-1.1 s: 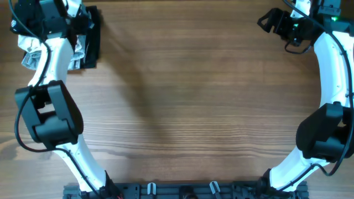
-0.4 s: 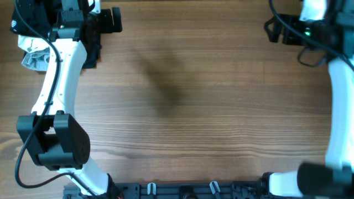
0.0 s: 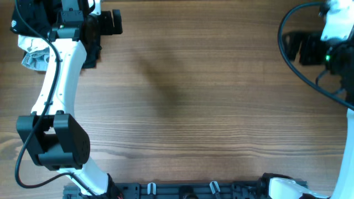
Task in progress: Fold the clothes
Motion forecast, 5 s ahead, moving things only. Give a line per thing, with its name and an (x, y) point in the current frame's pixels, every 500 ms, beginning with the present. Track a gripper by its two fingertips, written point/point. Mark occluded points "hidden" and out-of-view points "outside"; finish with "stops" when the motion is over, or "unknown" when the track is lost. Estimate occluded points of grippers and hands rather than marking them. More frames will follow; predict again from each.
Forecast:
robot's left gripper: (91, 18)/(120, 18) (91, 18)/(120, 18) (91, 18)/(120, 18) (91, 18)/(120, 18) (92, 21)/(121, 22) (91, 64)/(123, 67) (89, 101)/(120, 104) (91, 105)/(121, 107) stops
robot's right gripper: (279, 39)/(320, 36) (255, 89)/(290, 83) (243, 107)/(272, 102) stops

